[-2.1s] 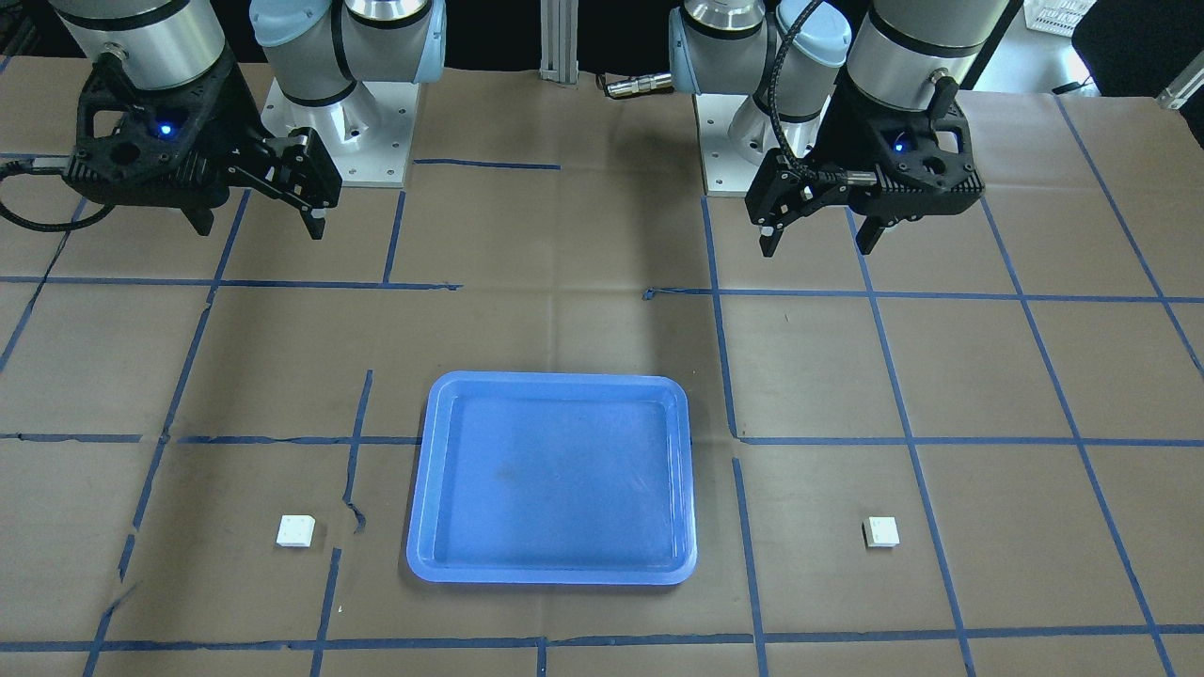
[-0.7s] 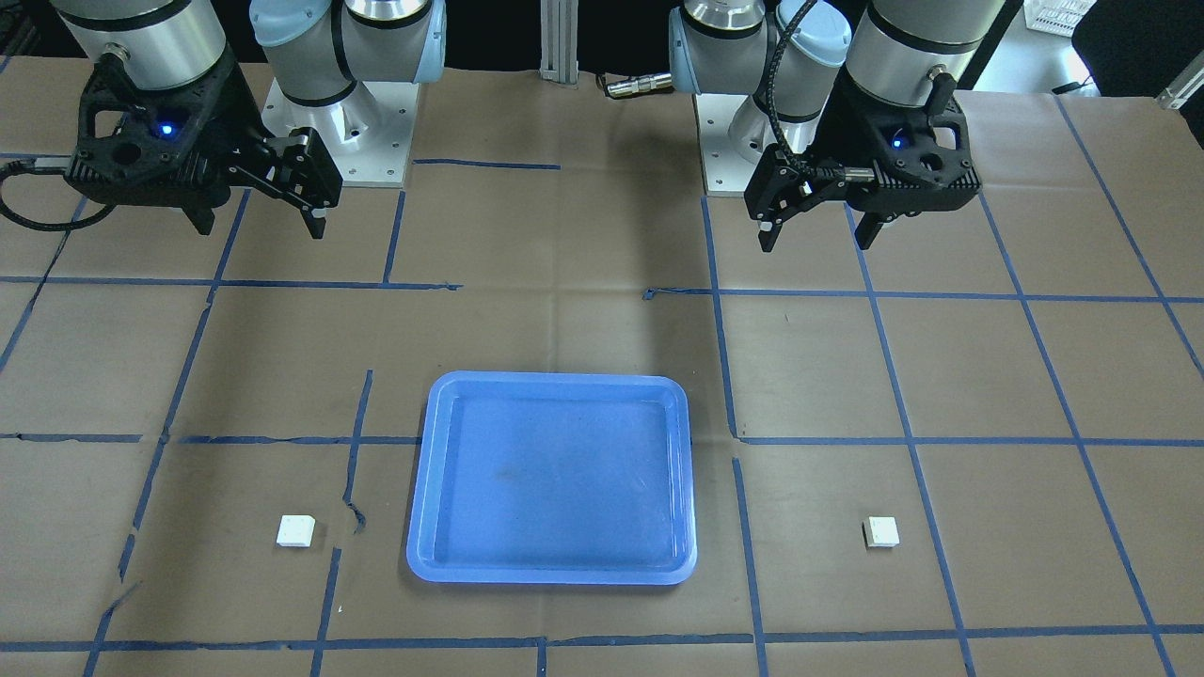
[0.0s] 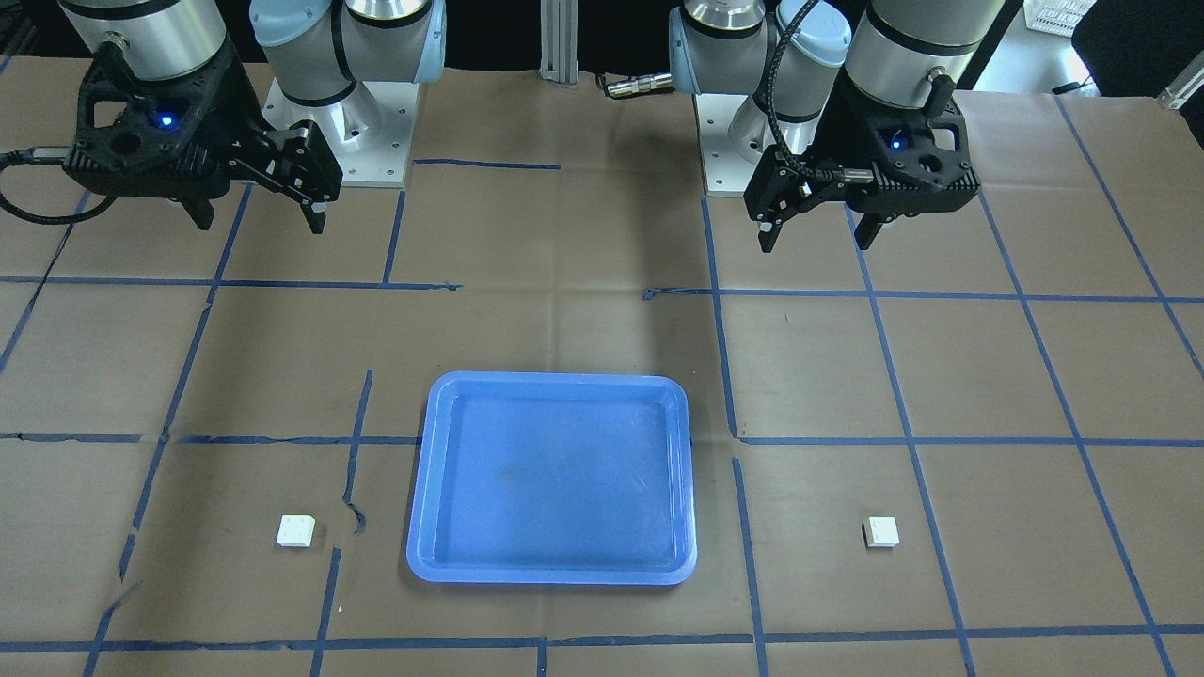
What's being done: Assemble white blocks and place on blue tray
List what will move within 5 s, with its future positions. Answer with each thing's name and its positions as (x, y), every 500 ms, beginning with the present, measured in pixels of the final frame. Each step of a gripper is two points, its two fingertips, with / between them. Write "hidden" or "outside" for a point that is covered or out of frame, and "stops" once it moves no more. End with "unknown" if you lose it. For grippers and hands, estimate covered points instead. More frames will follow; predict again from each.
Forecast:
white block: (880, 532) (880, 532) (880, 532) (880, 532) (880, 532) (880, 532) (880, 532) (882, 533) (874, 531) (724, 485) (671, 473)
robot's left gripper: (854, 244)/(767, 245) (859, 241)/(771, 243) (901, 278)/(816, 283) (939, 427)/(861, 428) (926, 542)/(852, 537) (906, 541)/(836, 531) (900, 532)/(843, 524) (900, 533)/(871, 530) (870, 527)/(843, 520) (745, 488)/(721, 472) (652, 464)/(642, 440)
robot's right gripper: (316, 228)/(213, 223) (317, 228)/(214, 224) (332, 216)/(229, 239) (306, 214)/(223, 275) (232, 250)/(174, 331) (158, 334)/(111, 432) (156, 383)/(126, 480) (223, 422)/(202, 508) (259, 472)/(237, 551) (277, 498)/(257, 573) (289, 493)/(271, 566)

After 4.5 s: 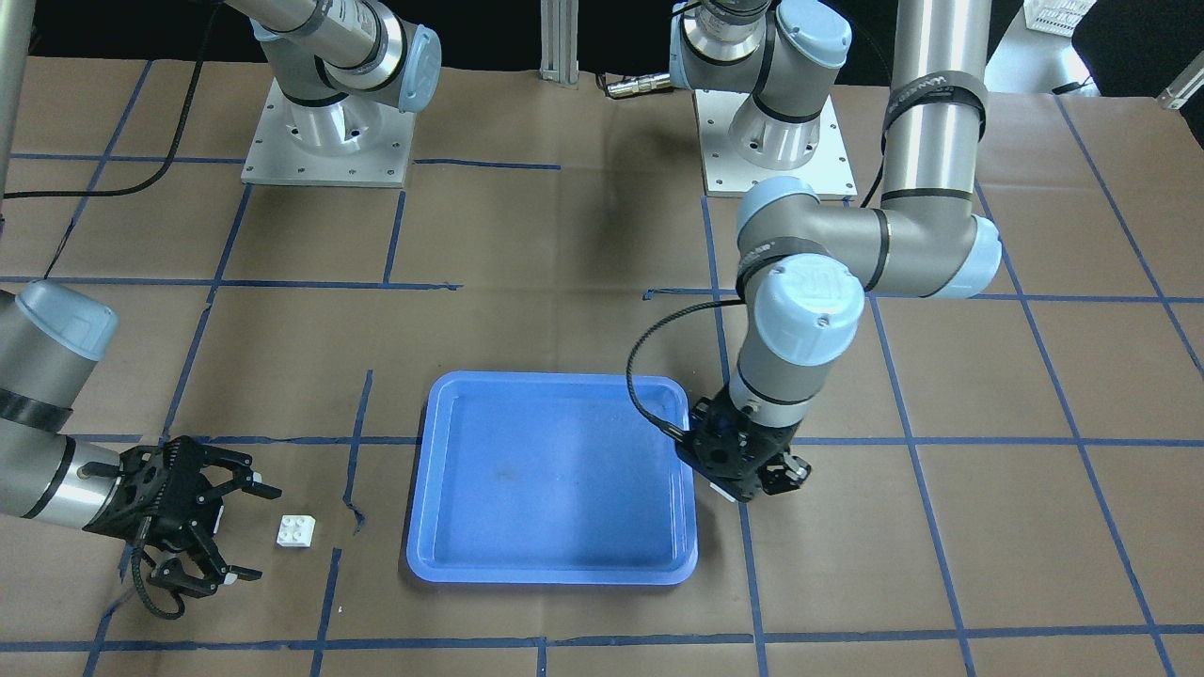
white block: (295, 532) (295, 532) (295, 532) (295, 533) (292, 533) (285, 527) (278, 521) (314, 508) (403, 489) (463, 471) (514, 455)
white block: (726, 485) (673, 473) (620, 461) (579, 452) stops
robot's left gripper: (749, 490)/(725, 473) (654, 464)/(644, 440) (609, 461)/(608, 437) (581, 463)/(580, 439) (578, 467)/(577, 442) (581, 474)/(579, 412) (636, 407)/(626, 338) (742, 285)/(711, 216) (848, 268)/(779, 216) (895, 250)/(803, 249) (865, 233)/(785, 253)
robot's right gripper: (277, 497)/(256, 573) (288, 493)/(271, 567) (295, 495)/(281, 557) (294, 514)/(286, 548) (288, 521)/(282, 549) (266, 526)/(258, 556) (262, 509)/(252, 540) (313, 489)/(305, 520) (397, 470)/(392, 501) (465, 460)/(461, 489) (510, 443)/(507, 469)

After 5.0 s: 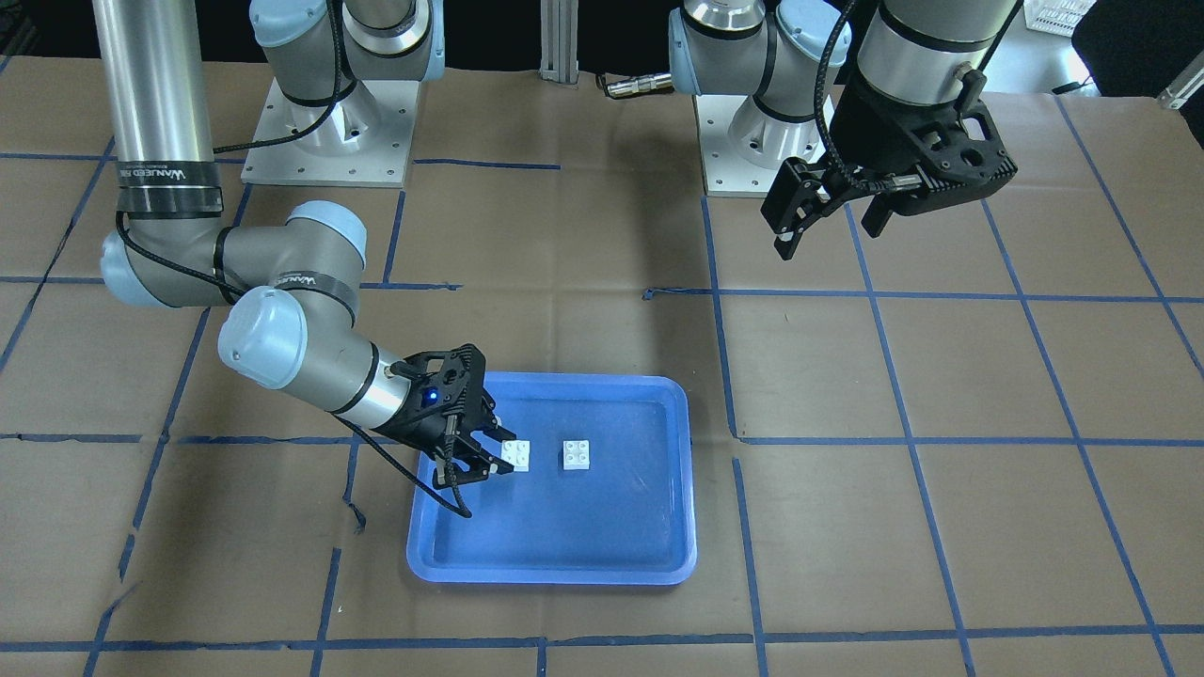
white block: (514, 455) (525, 454) (535, 454) (546, 453) stops
robot's right gripper: (510, 443)/(507, 469) (536, 447)/(533, 472) (539, 447)/(536, 472) (543, 440)/(541, 465) (549, 444)/(547, 468) (550, 444)/(547, 469) (549, 443)/(547, 468) (551, 442)/(549, 467) (552, 442)/(550, 466) (552, 434)/(548, 473) (548, 426)/(539, 490)

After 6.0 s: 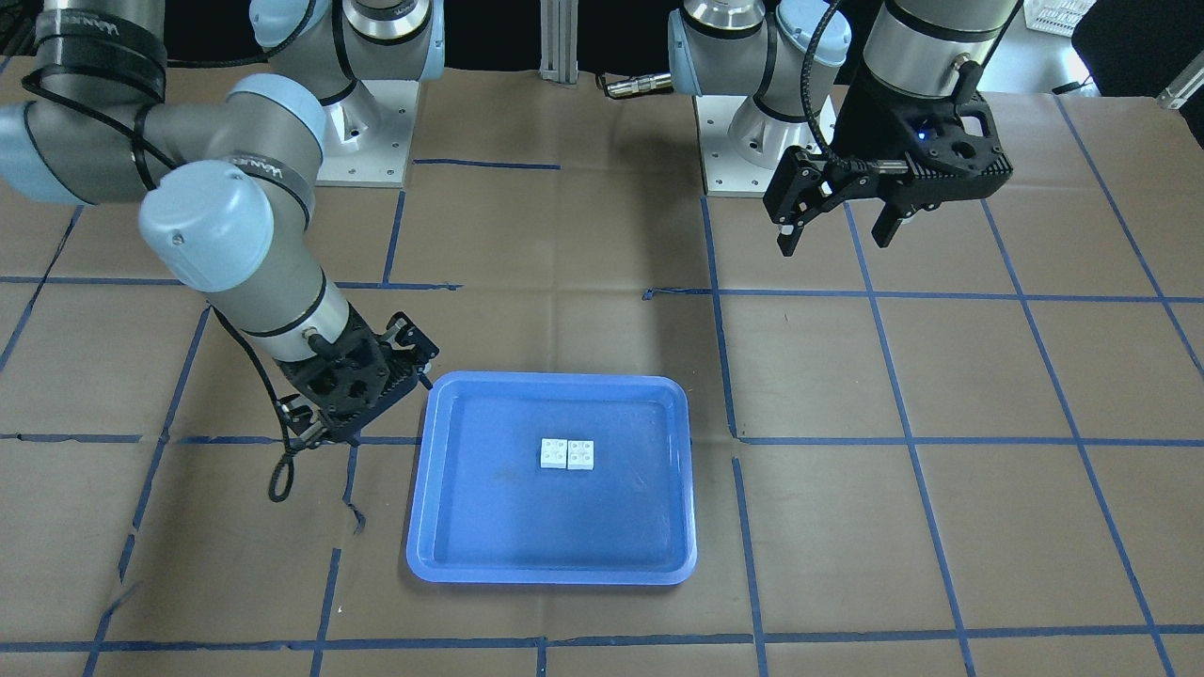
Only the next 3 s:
robot's right gripper: (427, 386)/(361, 437) (351, 322)/(262, 335) (329, 236)/(232, 235) (329, 215)/(235, 206) (319, 222)/(226, 207) stops

